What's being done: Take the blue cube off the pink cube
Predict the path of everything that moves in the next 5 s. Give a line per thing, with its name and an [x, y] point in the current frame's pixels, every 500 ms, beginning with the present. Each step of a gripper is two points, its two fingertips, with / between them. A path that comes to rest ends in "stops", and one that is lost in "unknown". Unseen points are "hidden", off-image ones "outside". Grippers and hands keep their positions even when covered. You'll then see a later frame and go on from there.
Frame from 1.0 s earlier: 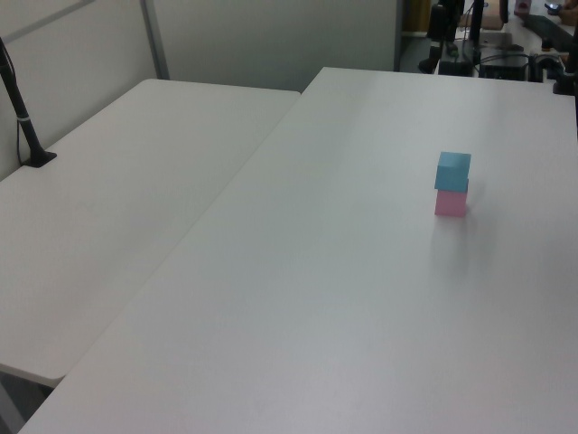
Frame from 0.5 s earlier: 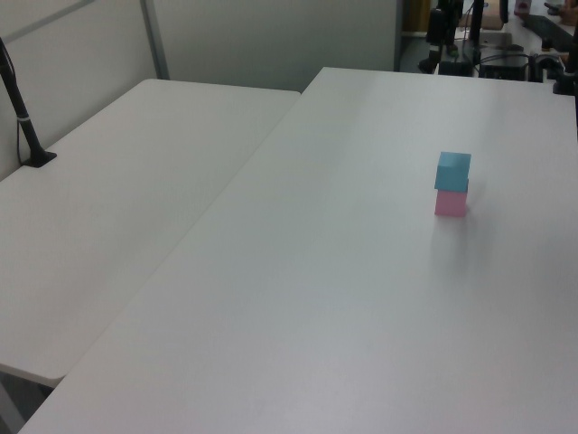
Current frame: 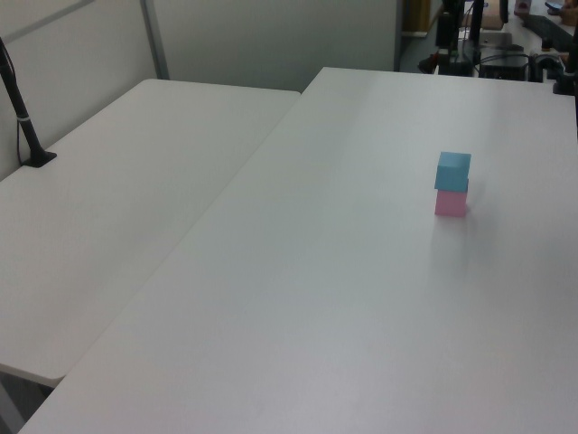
blue cube: [452, 172] [452, 172] [452, 172] [452, 172] [453, 172] [453, 172] [444, 151] [438, 117] [438, 136] [436, 144] [436, 145]
gripper: [453, 50]/[445, 67] [470, 62]/[469, 80] [479, 105]/[479, 123] [470, 143]/[469, 163] [465, 155]/[464, 176] [464, 161]/[463, 179] [457, 153]/[456, 167] [450, 112]/[447, 123] [448, 132]/[446, 143] [447, 136]/[444, 153] [454, 103]/[441, 121]

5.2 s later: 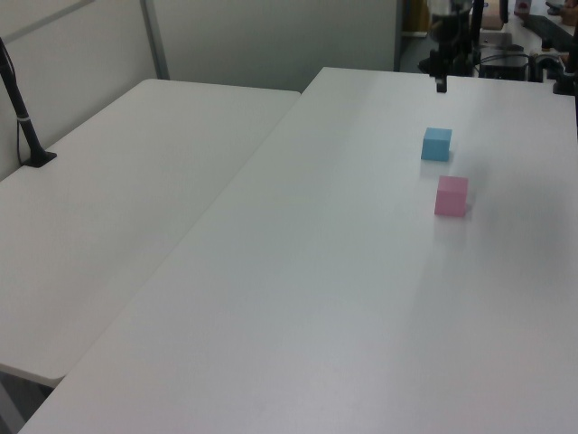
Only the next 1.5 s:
gripper: [461, 80]/[444, 96] [471, 46]/[447, 61] [466, 45]/[447, 61] [464, 43]/[446, 59]

